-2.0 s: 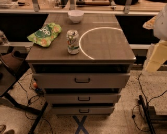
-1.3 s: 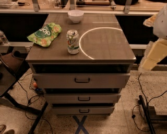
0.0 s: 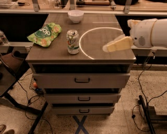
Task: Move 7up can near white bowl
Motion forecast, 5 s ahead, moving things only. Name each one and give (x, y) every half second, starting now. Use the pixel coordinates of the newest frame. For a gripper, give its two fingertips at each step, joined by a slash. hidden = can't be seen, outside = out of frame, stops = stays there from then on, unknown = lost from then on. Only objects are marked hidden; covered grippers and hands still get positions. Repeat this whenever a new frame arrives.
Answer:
7up can: (73, 42) (73, 42) (73, 42) (73, 42) (73, 42) (73, 42) (73, 42) (70, 42) (69, 43) (69, 43) (71, 38)
robot gripper: (104, 49)/(129, 21) (98, 42)/(125, 17) (94, 43)/(121, 18) (83, 44)/(109, 22) (72, 46)/(98, 26) (64, 46)/(87, 28) (60, 43)/(79, 28) (60, 39)/(70, 30) (61, 38)/(69, 31) (60, 38)/(68, 31) (62, 33)/(71, 26)

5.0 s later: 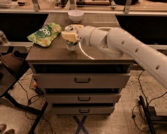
7up can: (71, 38) (75, 25) (80, 14) (82, 14) (84, 13) (87, 13) (92, 12) (93, 13) (94, 13) (96, 14) (96, 15)
robot gripper: (62, 33)/(71, 26) (66, 19)/(75, 12) (72, 8)/(81, 3) (74, 7)/(83, 3) (76, 7)/(85, 3) (80, 6)/(88, 3) (85, 6)/(93, 3) (88, 7)/(95, 4) (89, 7)/(96, 4) (90, 8)/(97, 5) (91, 9)/(98, 6)

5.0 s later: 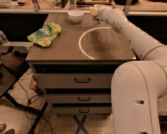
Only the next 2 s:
7up can: (96, 15) (94, 15) (92, 16) stops
robot gripper: (91, 9)/(98, 6) (89, 10)/(96, 7) (87, 11)/(94, 8) stops

